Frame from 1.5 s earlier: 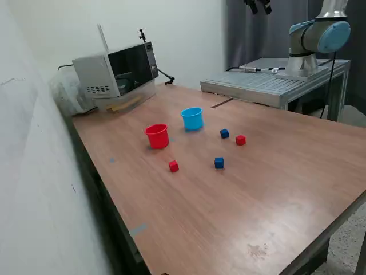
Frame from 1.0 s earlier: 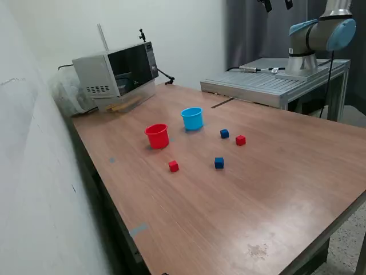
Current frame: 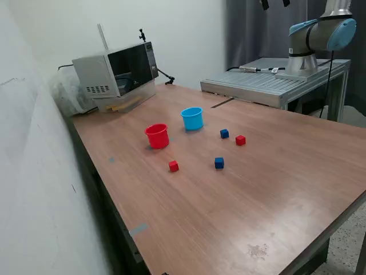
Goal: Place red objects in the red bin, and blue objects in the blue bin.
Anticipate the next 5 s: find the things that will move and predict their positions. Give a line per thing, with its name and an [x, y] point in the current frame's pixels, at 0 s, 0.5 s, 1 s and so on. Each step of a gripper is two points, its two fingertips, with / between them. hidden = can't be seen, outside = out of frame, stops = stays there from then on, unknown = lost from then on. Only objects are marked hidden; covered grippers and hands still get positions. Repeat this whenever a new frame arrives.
blue cube: [225, 133] [225, 133] [225, 133] [225, 133] [225, 133] [225, 133] [225, 133] [225, 133] [225, 133] [224, 133] [224, 125]
gripper: [267, 9]/[286, 6] [236, 6]/[251, 3] [218, 42]/[226, 43] [227, 79]/[235, 83] [234, 92]/[245, 98] [230, 105]/[240, 112] [226, 115]/[234, 124] [224, 119]/[231, 128] [221, 123]/[227, 133] [223, 131]/[223, 131] [223, 128]/[223, 128]

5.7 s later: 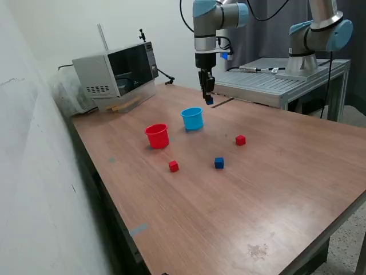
blue cube: [209, 101] [202, 99] [195, 97] hidden hidden hidden hidden hidden hidden hidden hidden
gripper: [207, 99]/[207, 99] [194, 94]/[194, 94] [191, 94]/[191, 94] [190, 93]/[190, 93] [188, 86]/[190, 92] [200, 61]/[205, 65] [224, 52]/[236, 55] [233, 78]/[248, 82] [231, 107]/[245, 115] [237, 113]/[251, 121] [241, 125]/[255, 133]

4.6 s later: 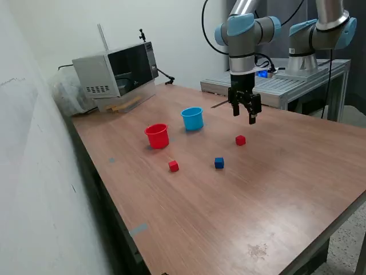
red cube: [241, 140] [241, 140] [241, 140] [241, 140] [241, 140] [241, 140] [238, 126] [230, 109] [198, 84] [168, 85] [161, 97]
gripper: [238, 115]/[253, 123] [240, 127]/[255, 135] [231, 129]/[243, 137] [231, 129]/[244, 138] [235, 131]/[250, 139] [244, 138]/[244, 138] [244, 137]/[244, 137] [237, 105]/[237, 105] [199, 79]/[199, 79] [170, 83]/[170, 83] [164, 97]/[164, 97]

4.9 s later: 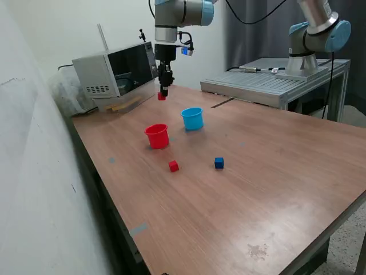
red cube: [162, 96] [159, 101] [156, 106] [153, 111] hidden hidden hidden hidden hidden hidden hidden
gripper: [165, 94]/[165, 94] [160, 104]/[160, 104] [158, 110]/[158, 110] [156, 109]/[156, 109] [154, 102]/[156, 109] [168, 85]/[173, 90] [193, 63]/[207, 66] [181, 83]/[195, 87] [176, 121]/[188, 129] [178, 140]/[189, 150] [172, 150]/[181, 161]

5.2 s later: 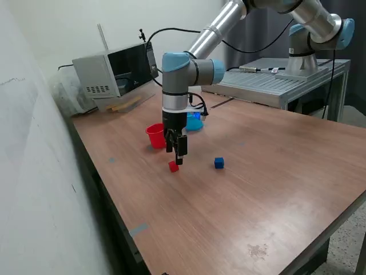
red cube: [173, 166] [173, 166] [173, 166] [166, 140] [159, 115] [155, 107] [157, 107] [157, 108] [158, 110] [159, 114] hidden
gripper: [170, 152]/[179, 164] [169, 157]/[178, 169] [174, 167]/[174, 167] [166, 141]/[166, 141] [157, 113]/[157, 113] [155, 106]/[155, 106] [157, 107]/[157, 107] [157, 107]/[157, 107] [157, 109]/[157, 109] [158, 110]/[158, 110] [156, 102]/[160, 109]

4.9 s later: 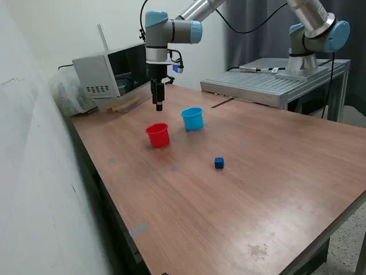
gripper: [156, 103]/[160, 110] [169, 89]/[177, 94] [201, 84]/[215, 88] [222, 108]/[234, 116] [218, 145]/[225, 159] [208, 149]/[212, 165] [211, 148]/[216, 164] [223, 150]/[231, 166] [224, 151]/[232, 167] [223, 151]/[231, 167] [217, 150]/[223, 165]

